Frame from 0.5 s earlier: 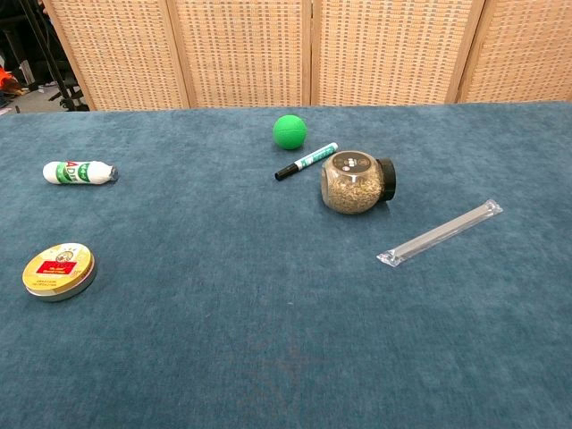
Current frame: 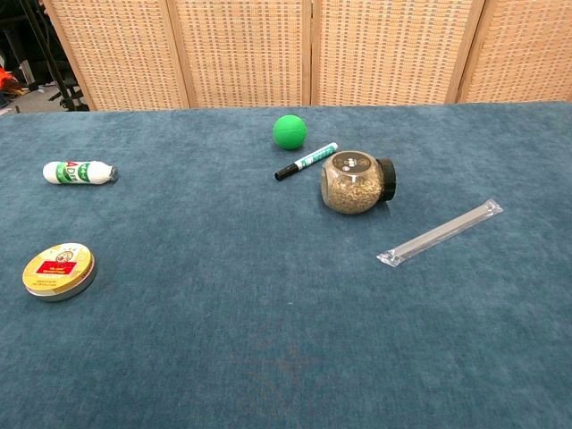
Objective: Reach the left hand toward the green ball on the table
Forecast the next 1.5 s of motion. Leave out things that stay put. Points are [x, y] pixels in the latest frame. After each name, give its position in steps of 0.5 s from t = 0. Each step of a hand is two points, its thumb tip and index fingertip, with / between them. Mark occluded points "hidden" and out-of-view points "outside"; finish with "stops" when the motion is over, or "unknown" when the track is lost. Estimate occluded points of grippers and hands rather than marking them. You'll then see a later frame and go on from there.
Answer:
white and black robot hand: outside outside [67, 78]/[114, 55] [191, 91]/[218, 79]

